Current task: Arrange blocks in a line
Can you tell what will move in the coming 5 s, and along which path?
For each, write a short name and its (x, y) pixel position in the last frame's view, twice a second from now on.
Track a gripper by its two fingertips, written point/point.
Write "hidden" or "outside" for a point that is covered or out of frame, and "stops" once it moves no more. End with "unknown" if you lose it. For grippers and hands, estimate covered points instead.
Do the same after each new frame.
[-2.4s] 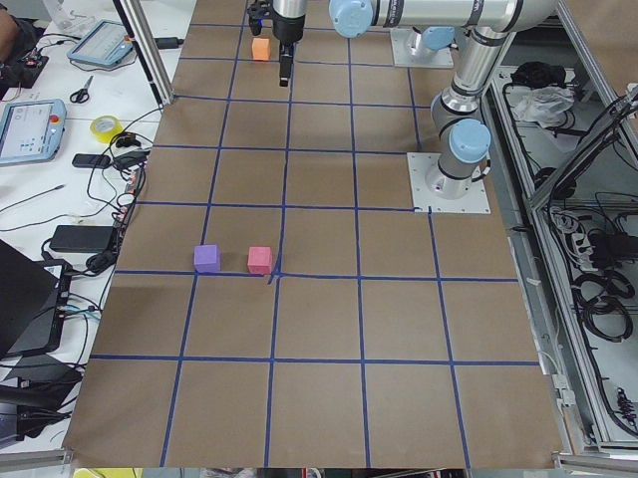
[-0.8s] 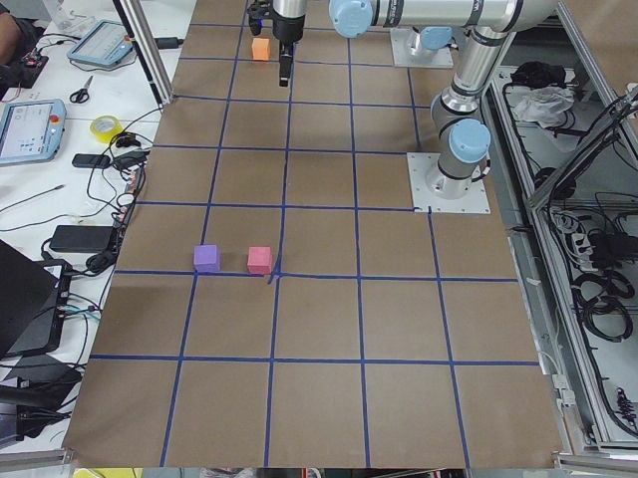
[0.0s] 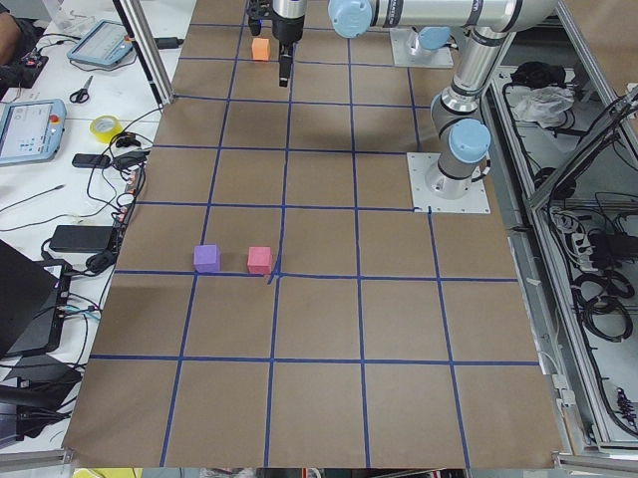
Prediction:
orange block: (261, 49) (261, 49) (258, 51) (255, 54) (252, 56) (257, 78) (263, 100) stops
robot's left gripper: (283, 87)/(284, 66) (283, 88)/(284, 67) (284, 88)/(284, 67) (283, 88)/(284, 67) (284, 88)/(284, 67) (283, 88)/(284, 67) (283, 88)/(284, 67) (283, 88)/(284, 67) (281, 89)/(282, 68) (275, 93)/(276, 73) (268, 99)/(270, 79)
robot's right gripper: (256, 31)/(258, 19) (256, 49)/(258, 37) (257, 56)/(259, 44) (258, 55)/(260, 47) (248, 58)/(250, 51) (256, 90)/(257, 82) (260, 107)/(261, 98) (261, 111)/(262, 103) (257, 106)/(259, 92) (252, 62)/(256, 49) (268, 5)/outside

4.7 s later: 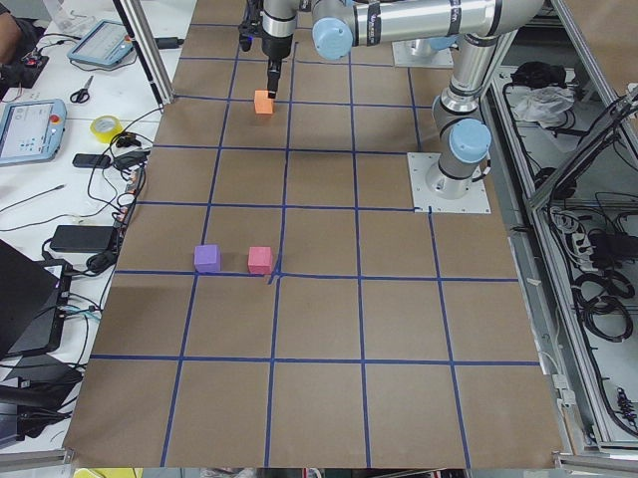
orange block: (264, 102) (264, 102) (264, 102) (264, 102) (264, 102) (264, 102) (255, 120) (246, 139) (236, 176) (227, 224) (229, 233)
robot's left gripper: (271, 99)/(273, 78) (265, 97)/(266, 77) (260, 102)/(262, 84) (254, 106)/(257, 89) (257, 109)/(260, 92) (260, 111)/(263, 96) (260, 106)/(262, 98) (245, 131)/(246, 122) (235, 189)/(237, 177) (221, 234)/(225, 220) (219, 251)/(223, 237)
robot's right gripper: (255, 35)/(260, 23) outside outside outside outside outside outside outside outside stops

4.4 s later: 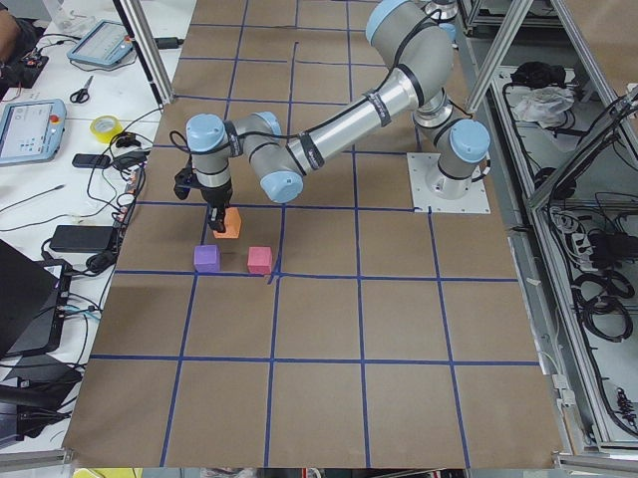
orange block: (226, 223) (229, 232) (231, 240) (233, 249) (234, 252) (234, 256) stops
robot's left gripper: (223, 230)/(226, 217) (218, 250)/(223, 236) (223, 254)/(227, 240) (228, 257)/(231, 243) (228, 258)/(230, 244) (229, 264)/(231, 250) (230, 265)/(233, 251) (231, 268)/(235, 252) (226, 268)/(232, 242) (239, 236)/(245, 210) (262, 183)/(264, 158)

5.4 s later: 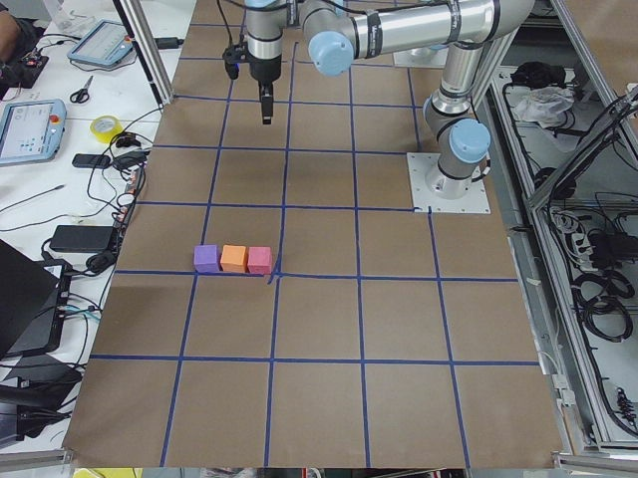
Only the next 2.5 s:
robot's left gripper: (267, 122)/(265, 100) (285, 74)/(283, 55) (303, 66)/(301, 48) (315, 69)/(313, 50) (301, 64)/(299, 44) (301, 62)/(299, 43)

